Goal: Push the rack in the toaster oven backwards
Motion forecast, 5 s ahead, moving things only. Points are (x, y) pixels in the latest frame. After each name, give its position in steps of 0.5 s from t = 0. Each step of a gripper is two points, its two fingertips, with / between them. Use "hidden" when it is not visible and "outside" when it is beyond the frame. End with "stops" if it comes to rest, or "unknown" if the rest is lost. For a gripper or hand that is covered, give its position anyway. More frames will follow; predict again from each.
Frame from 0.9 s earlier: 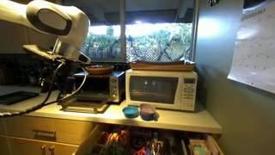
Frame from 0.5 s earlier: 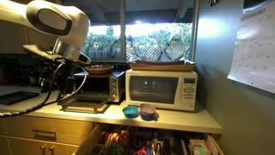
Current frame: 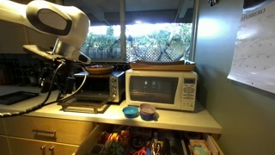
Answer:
gripper: (59, 102)/(44, 94) (59, 102)/(44, 94) (58, 100)/(45, 90) (66, 92)/(54, 87) (65, 91)/(53, 88) (65, 91)/(53, 88) (68, 98)/(57, 95) (73, 101)/(68, 100) (77, 98)/(77, 98) (81, 97)/(81, 97) (84, 94)/(84, 94)

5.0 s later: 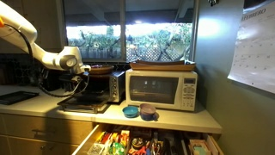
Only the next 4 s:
wire oven rack: (89, 95) (89, 95) (92, 93) (94, 91) stops
gripper: (84, 94)/(84, 94) (86, 93)/(86, 93) (91, 91)/(91, 91) (92, 90)/(92, 90) (93, 89)/(93, 89) (93, 91)/(93, 91) (85, 91)/(85, 91) (71, 86)/(65, 85) (64, 87)/(52, 84)

